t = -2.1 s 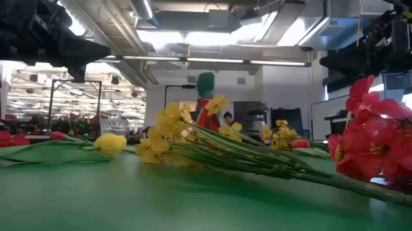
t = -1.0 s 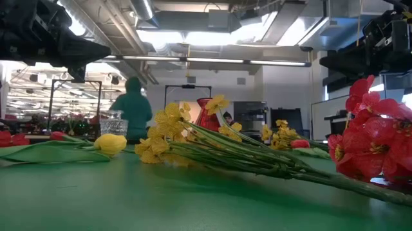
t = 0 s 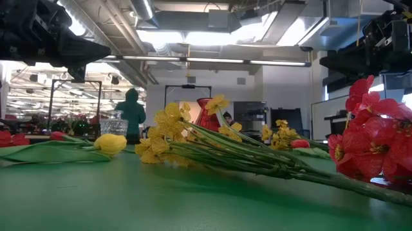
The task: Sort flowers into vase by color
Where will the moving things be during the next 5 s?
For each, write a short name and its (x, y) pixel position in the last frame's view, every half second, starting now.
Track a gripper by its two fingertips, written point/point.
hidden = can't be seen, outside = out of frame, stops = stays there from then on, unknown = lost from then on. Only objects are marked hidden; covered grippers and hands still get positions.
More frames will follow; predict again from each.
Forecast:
robot's right gripper: (321, 63)/(320, 63) (321, 63)/(320, 63) (321, 63)/(320, 63) (321, 63)/(320, 63) (322, 45)/(321, 46) (314, 40)/(314, 40) (306, 80)/(307, 80) (302, 114)/(302, 114) (305, 116)/(305, 116) (307, 139)/(313, 139) (303, 152)/(313, 149)

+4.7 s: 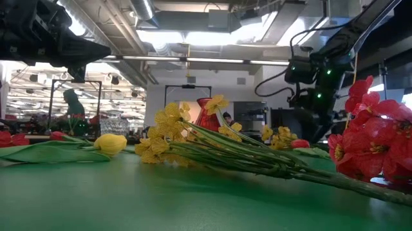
yellow flower bunch: (291, 139) (291, 140) (292, 141) (293, 140) (289, 131) (268, 86) (247, 41) (228, 7) (217, 14) (206, 22) (210, 35)
robot's right gripper: (303, 146)/(312, 144) (304, 150)/(313, 147) (300, 133)/(309, 131) (309, 149)/(318, 146) (312, 151)/(315, 149) (283, 106)/(283, 106) (250, 1)/(250, 1) (224, 10)/(224, 11) (204, 28)/(204, 29) (202, 38)/(204, 43) (197, 53)/(205, 65)

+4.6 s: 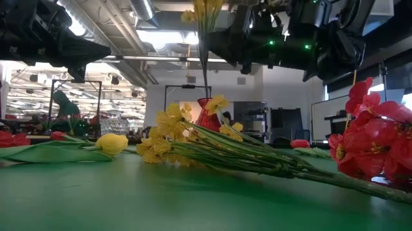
yellow flower bunch: (203, 23) (212, 38) (220, 54) (226, 66) stops
robot's right gripper: (201, 39)/(205, 47) (198, 55)/(206, 67) (217, 68)/(223, 80) (254, 89)/(255, 96) (264, 100)/(272, 99) (258, 90)/(270, 94) (218, 111)/(224, 115) (220, 144)/(228, 142) (235, 151)/(239, 150) (254, 154)/(254, 154) (251, 112)/(251, 112)

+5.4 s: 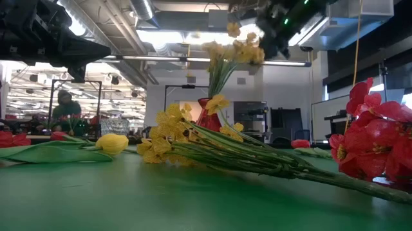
yellow tulip: (242, 55) (250, 22) (247, 5) (230, 9) (225, 11) (225, 13) (225, 13) (224, 13) (224, 14) (224, 16) (224, 19)
robot's left gripper: (109, 51)/(109, 51) (109, 51)/(109, 51) (109, 51)/(109, 51) (109, 51)/(109, 51) (109, 49)/(109, 49) outside outside outside outside outside (222, 10)/outside
robot's right gripper: (251, 60)/(251, 60) (241, 2)/(241, 2) outside (229, 23)/(229, 23) (224, 19)/(224, 19) (223, 22)/(223, 22) (223, 21)/(223, 21) (223, 22)/(223, 22) (223, 24)/(223, 24) stops

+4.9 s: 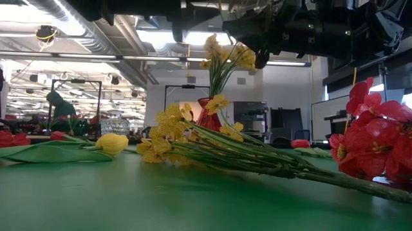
yellow flower bunch: (225, 67) (224, 68) (224, 69) (223, 70) (222, 69) (220, 68) (219, 67) (218, 67) (216, 67) stops
yellow tulip: (223, 17) (226, 30) (229, 42) (232, 52) (234, 58) (237, 64) (239, 67) (240, 67) (238, 67) stops
red tulip: (320, 151) (320, 151) (320, 151) (320, 151) (320, 151) (320, 151) (320, 151) (320, 151) (317, 152) (310, 147) (302, 139)
robot's left gripper: (221, 10)/outside (223, 2)/outside (221, 14)/(221, 14) (212, 43)/(212, 42) (218, 67)/(218, 67) (210, 77)/(214, 75) (167, 43)/(172, 39) (123, 73)/(127, 71) (144, 84)/(143, 76) (151, 77)/(152, 68) (152, 76)/(153, 67)
robot's right gripper: (222, 27)/(222, 27) (222, 28)/(222, 28) (222, 29)/(221, 39) (236, 21)/(234, 37) (240, 22)/(238, 37) (240, 23)/(238, 38) (247, 32)/(245, 48) (301, 107)/(307, 116) (319, 146)/(331, 149) (302, 153)/(313, 154) (318, 152)/(318, 152)

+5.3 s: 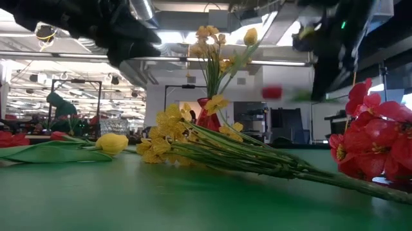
red tulip: (301, 96) (312, 14) (263, 5) (238, 3) hidden hidden (133, 5) (128, 41) (124, 45) (122, 56) (119, 71)
robot's left gripper: (161, 51)/(161, 39) outside outside outside outside outside (136, 20)/(136, 20) (129, 54)/(129, 54) (125, 52)/(125, 52) (123, 63)/(123, 63) (114, 76)/(122, 76)
robot's right gripper: (313, 98)/(313, 98) outside outside outside outside outside outside outside outside outside outside

